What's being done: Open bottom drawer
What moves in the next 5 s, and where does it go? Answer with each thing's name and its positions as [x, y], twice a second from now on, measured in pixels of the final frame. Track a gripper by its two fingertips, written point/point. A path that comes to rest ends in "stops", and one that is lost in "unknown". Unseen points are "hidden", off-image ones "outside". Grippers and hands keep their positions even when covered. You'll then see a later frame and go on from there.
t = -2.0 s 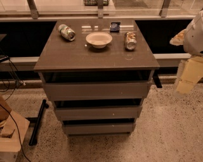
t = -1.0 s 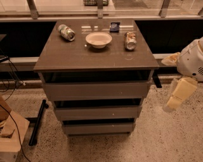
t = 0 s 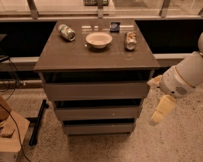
robot gripper with yellow fingers: [148, 83]/[152, 124] [136, 95]/[135, 134] [128, 102]/[122, 137] [126, 105]/[119, 137] [124, 106]/[117, 139] [122, 109]/[116, 142] [122, 112]/[117, 144] [124, 113]/[118, 145] [124, 114]/[119, 145] [123, 118]/[116, 148] [122, 120]/[115, 148]

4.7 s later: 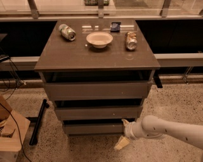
robot gripper with yellow fingers: [122, 120]/[116, 148] [122, 120]/[115, 148] [123, 121]/[114, 147] [123, 121]/[113, 145] [122, 120]/[112, 143] [122, 119]/[112, 140] [122, 119]/[111, 137] [120, 121]/[111, 135] [117, 124]/[112, 133] [119, 123]/[112, 137] [120, 123]/[112, 140]

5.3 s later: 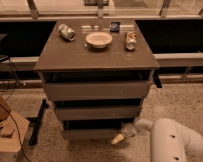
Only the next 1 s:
gray drawer: [98, 130] [98, 133] [99, 137]
robot gripper with yellow fingers: [121, 123]/[112, 143] [122, 129]/[115, 145] [121, 138]/[117, 149]

